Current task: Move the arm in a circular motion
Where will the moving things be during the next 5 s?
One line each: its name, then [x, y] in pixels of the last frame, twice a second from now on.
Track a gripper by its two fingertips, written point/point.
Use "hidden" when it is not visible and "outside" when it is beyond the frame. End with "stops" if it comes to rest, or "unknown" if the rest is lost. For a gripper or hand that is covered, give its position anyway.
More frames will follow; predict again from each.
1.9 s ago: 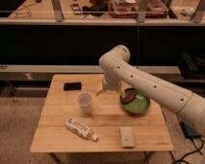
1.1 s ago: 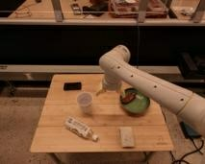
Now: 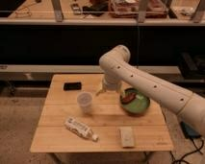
robot's right gripper: [120, 96]/[97, 95] [118, 86]/[97, 85] [130, 78]/[110, 78] [155, 94]/[133, 89] [159, 110]/[133, 104] [124, 115]/[99, 116] [91, 98]/[68, 102] [120, 74]/[100, 75] [153, 83]/[133, 80] [170, 96]/[148, 90] [165, 98]/[143, 92]

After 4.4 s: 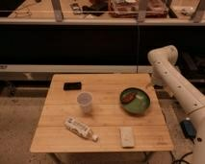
robot's right gripper: [168, 96]/[147, 89] [166, 98]/[144, 92] [166, 98]/[143, 92] [168, 101]/[145, 94] [168, 105]/[145, 99] [162, 107]/[140, 100] [153, 113]/[130, 101] [134, 124]/[111, 119] [114, 110]/[92, 112] [115, 88]/[96, 89] [147, 84]/[128, 77]

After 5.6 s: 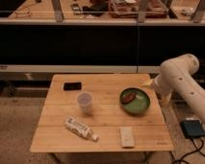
translucent plastic cup: [85, 102] [85, 102] [85, 102] [85, 100] [84, 92] stops
robot's right gripper: [163, 103]/[142, 89] [143, 135]/[120, 122] [119, 137]/[95, 135] [108, 104]/[88, 105] [131, 84]/[111, 82] [158, 88]/[138, 81] [164, 107]/[143, 93] [161, 134]/[136, 120] [127, 135]/[103, 134] [106, 110]/[85, 114] [121, 82]/[102, 81]

